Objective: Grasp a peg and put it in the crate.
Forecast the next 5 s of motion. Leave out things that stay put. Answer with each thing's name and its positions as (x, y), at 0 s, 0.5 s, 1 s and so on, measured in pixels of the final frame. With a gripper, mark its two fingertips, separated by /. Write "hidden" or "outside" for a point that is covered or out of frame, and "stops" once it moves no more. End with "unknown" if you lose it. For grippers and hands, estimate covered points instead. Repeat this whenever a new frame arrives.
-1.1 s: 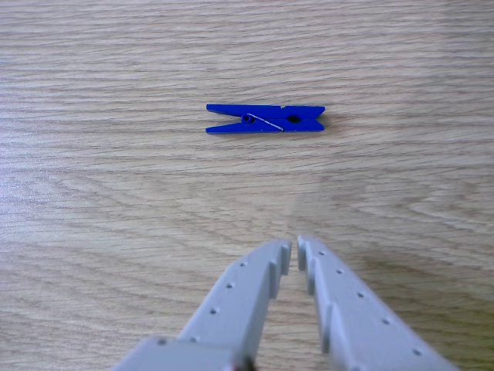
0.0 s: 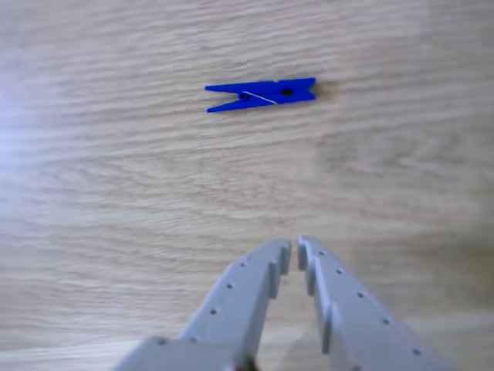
blue clothes peg: (266, 94) (251, 143) (223, 197) (229, 206) (245, 203) (257, 208) (254, 220) (263, 225) (285, 225) (284, 225) (283, 239)
gripper: (288, 242)/(301, 238) (287, 246)/(300, 243) (251, 239)/(301, 239) (235, 236)/(301, 238) (225, 236)/(301, 238) (222, 235)/(301, 238) (222, 235)/(301, 238) (238, 237)/(302, 238) (264, 238)/(303, 238) (264, 238)/(302, 238) (252, 237)/(302, 238)

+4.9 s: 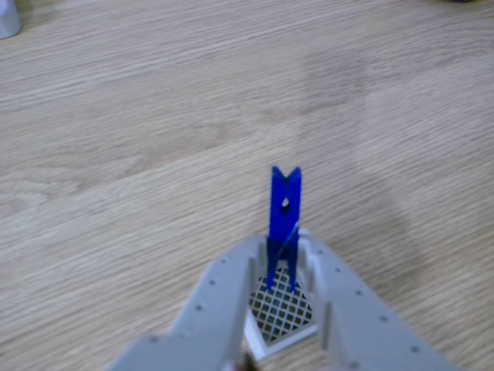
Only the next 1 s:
blue clothes peg: (284, 225) (281, 295) (281, 294)
gripper: (263, 238)/(302, 238) (209, 235)/(301, 236) (286, 240)/(300, 236)

